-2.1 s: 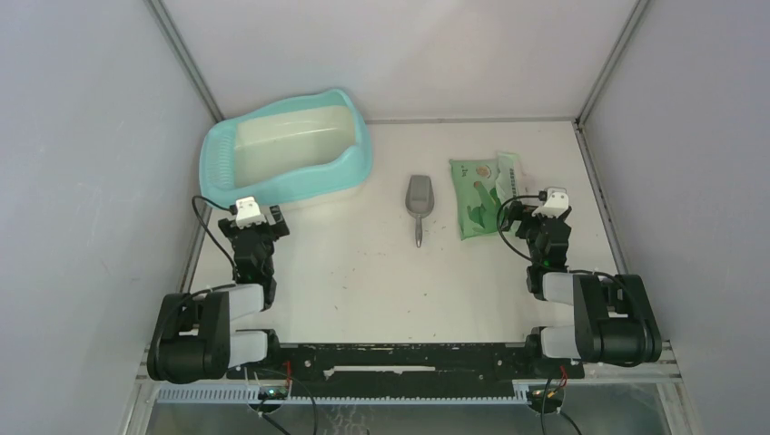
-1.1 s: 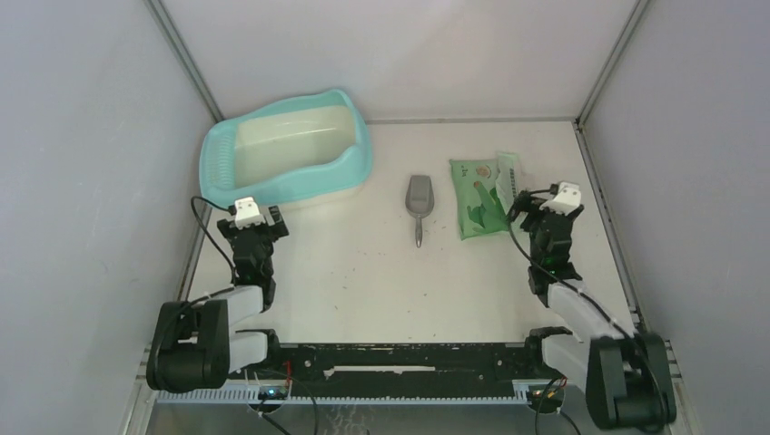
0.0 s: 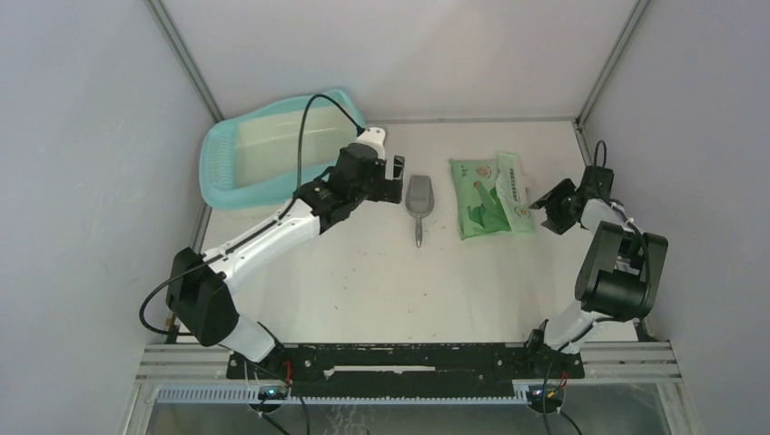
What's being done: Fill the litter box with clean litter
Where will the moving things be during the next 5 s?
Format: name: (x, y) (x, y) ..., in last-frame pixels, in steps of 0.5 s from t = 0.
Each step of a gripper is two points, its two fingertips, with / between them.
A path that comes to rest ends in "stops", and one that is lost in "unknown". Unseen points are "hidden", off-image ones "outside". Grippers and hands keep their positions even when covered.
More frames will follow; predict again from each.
green litter bag: (491, 196) (485, 195) (481, 195) (466, 208) (447, 225) (432, 237) (425, 241) (421, 246) (425, 248) (436, 248) (437, 249)
metal bag clip: (527, 192) (523, 194) (521, 195) hidden hidden hidden hidden hidden hidden (467, 260) (461, 257)
robot's left gripper: (366, 178)/(400, 184) (369, 201)/(400, 202) (354, 204)/(385, 201) (379, 221)/(408, 218) (391, 253)/(419, 255) (385, 269)/(414, 285) (399, 267)/(425, 293) (413, 261)/(436, 284) (425, 267)/(425, 267) (419, 273)/(419, 273) (418, 269)/(418, 269)
robot's right gripper: (531, 206)/(543, 222) (506, 217)/(518, 231) (498, 226)/(498, 226) (494, 231)/(494, 231) (450, 261)/(450, 261) (425, 247)/(425, 247) (428, 258)/(428, 258) (425, 266)/(425, 266) (427, 262)/(436, 265) (463, 238)/(474, 246) (470, 249)/(485, 269)

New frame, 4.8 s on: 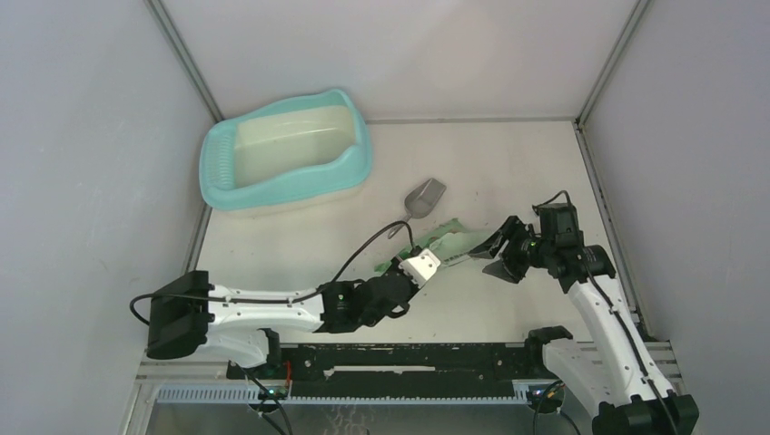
green litter bag: (436, 249) (440, 249) (442, 249) (447, 247) (443, 251) (436, 258) (431, 273) (427, 285) stops
metal bag clip: (460, 257) (466, 256) (466, 256) (474, 254) (497, 252) (517, 264) (526, 269) stops
robot's left gripper: (418, 270)/(418, 270) (420, 272)/(420, 272) (420, 273)/(420, 273) (421, 274)/(421, 274) (408, 270)/(408, 270) (389, 274)/(389, 274) (390, 270)/(402, 275) (365, 274)/(378, 276) (337, 274)/(351, 275) (347, 281)/(361, 283) (338, 281)/(352, 281)
robot's right gripper: (470, 253)/(483, 268) (470, 243)/(483, 264) (476, 245)/(484, 257) (482, 247)/(482, 247) (533, 230)/(533, 230) (527, 252)/(538, 268) (496, 241)/(513, 254) (442, 280)/(460, 276) (414, 294)/(432, 273) (414, 292)/(428, 268) (405, 333)/(412, 305)

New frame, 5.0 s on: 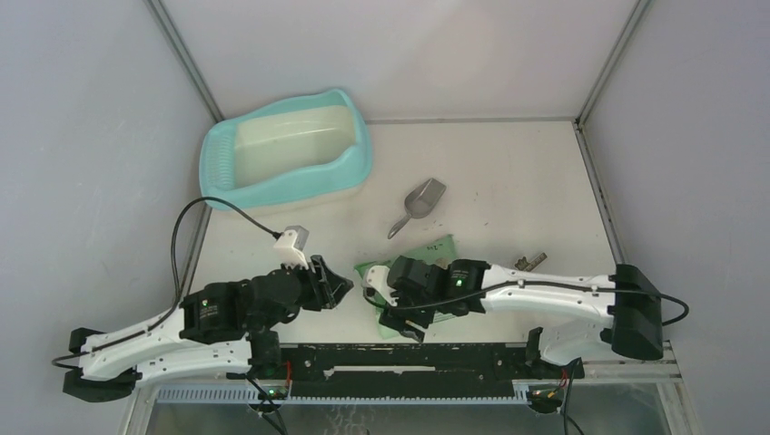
green litter bag: (422, 286) (424, 288) (426, 290) (426, 289) (425, 286) (424, 270) (471, 233) (494, 214) stops
gray scoop: (419, 205) (419, 205) (419, 205) (419, 205) (419, 205) (419, 205) (419, 205) (419, 205) (419, 205) (417, 207) (403, 215)
robot's left gripper: (338, 281)/(352, 282) (336, 283)/(350, 284) (344, 284)/(359, 286) (350, 285)/(365, 287) (347, 285)/(361, 287) (350, 278)/(364, 279) (364, 258)/(387, 262) (382, 214)/(415, 224) (385, 208)/(412, 219) (391, 229)/(414, 241) (396, 235)/(400, 238)
robot's right gripper: (404, 332)/(412, 304) (404, 320)/(413, 294) (406, 301)/(417, 276) (409, 337)/(415, 313) (417, 324)/(418, 319) (422, 279)/(422, 279) (464, 218)/(464, 218) (489, 185)/(489, 185) stops

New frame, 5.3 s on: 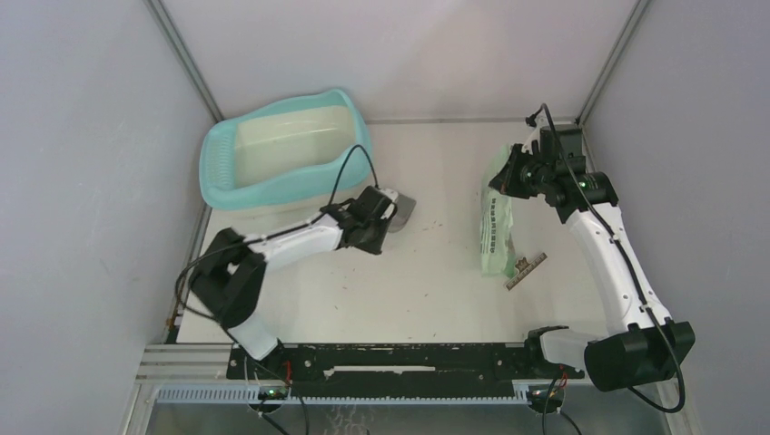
green litter bag: (497, 214) (490, 223) (483, 232) (471, 236) (459, 239) (458, 241) (458, 243) (459, 245) (459, 248) (454, 253) (425, 266)
gray scoop: (393, 221) (365, 239) (337, 257) stops
robot's left gripper: (374, 246)/(379, 248) (328, 287)/(335, 287) (312, 290)/(335, 289) (358, 258)/(380, 261) (405, 256)/(426, 260) (430, 249)/(445, 252) (428, 244)/(442, 246) (432, 243)/(443, 244) (432, 244)/(445, 245) (434, 245)/(434, 245) (398, 247)/(399, 247)
robot's right gripper: (493, 183)/(493, 183) (475, 190)/(475, 190) (465, 193)/(465, 193) (440, 187)/(440, 187) (434, 194)/(434, 194) (432, 199)/(432, 199) (433, 198)/(433, 198) (433, 200)/(433, 200) (436, 205)/(436, 205) (435, 210)/(435, 210) (442, 191)/(467, 191)

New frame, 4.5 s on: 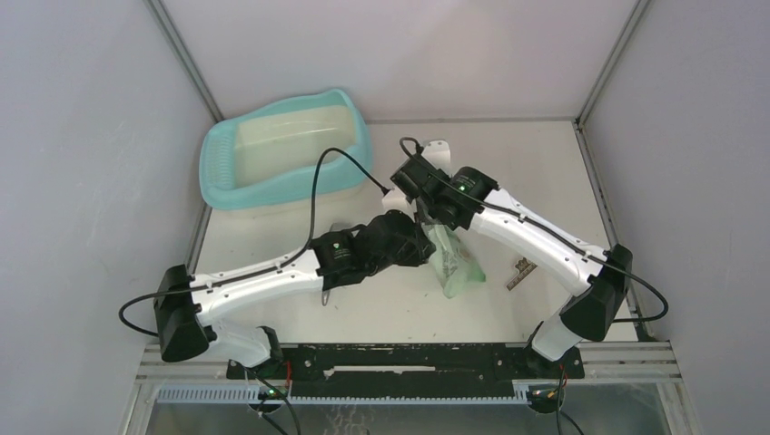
green litter bag: (454, 254) (422, 267) (406, 274) (405, 274) (405, 274) (405, 274) (405, 274) (405, 274) (405, 274) (412, 267) (427, 226)
robot's left gripper: (432, 246)/(432, 246) (398, 246)/(399, 246) (341, 262)/(357, 259) (323, 285)/(348, 277) (323, 269)/(345, 260) (292, 287)/(318, 268) (275, 295)/(296, 272) (270, 294)/(291, 271) (265, 291)/(286, 268) (265, 291)/(287, 269) (272, 286)/(295, 265)
robot's right gripper: (435, 210)/(435, 210) (442, 194)/(465, 193) (420, 297)/(430, 288) (400, 280)/(414, 269) (396, 262)/(409, 254) (335, 273)/(358, 255) (344, 272)/(364, 255) (337, 263)/(358, 247) (348, 268)/(363, 255) (370, 246)/(370, 246) (428, 177)/(428, 177)

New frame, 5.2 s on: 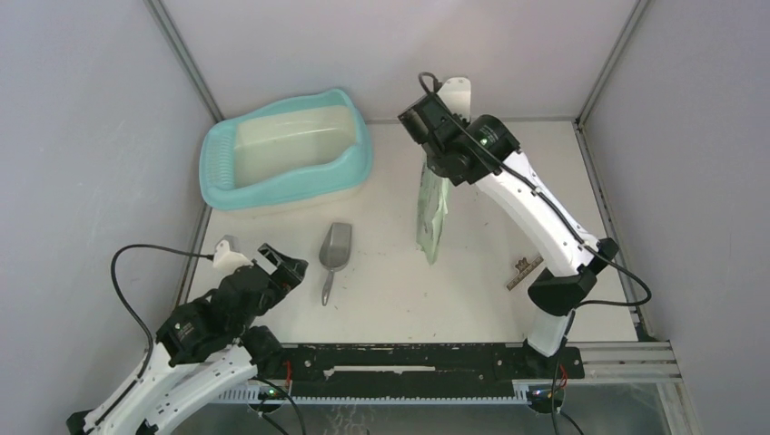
green litter bag: (433, 204) (463, 259) (467, 285) (448, 247) (429, 201) (432, 257) (436, 265) (441, 266) (445, 267) stops
robot's left gripper: (280, 283)/(304, 262) (293, 281)/(320, 263) (304, 278)/(332, 262) (304, 271)/(335, 258) (308, 244)/(342, 233) (316, 253)/(349, 244) (322, 259)/(356, 252) (337, 263)/(344, 261) (318, 267)/(337, 262) (305, 275)/(337, 267) (294, 279)/(326, 266)
robot's right gripper: (452, 152)/(452, 152) (500, 236)/(500, 236) (492, 266)/(492, 266) (446, 208)/(446, 208) (439, 158)/(439, 158) (464, 238)/(465, 239) (460, 264)/(491, 267) (449, 299)/(466, 297) (393, 279)/(397, 277) (405, 228)/(405, 228) (389, 255)/(397, 252)

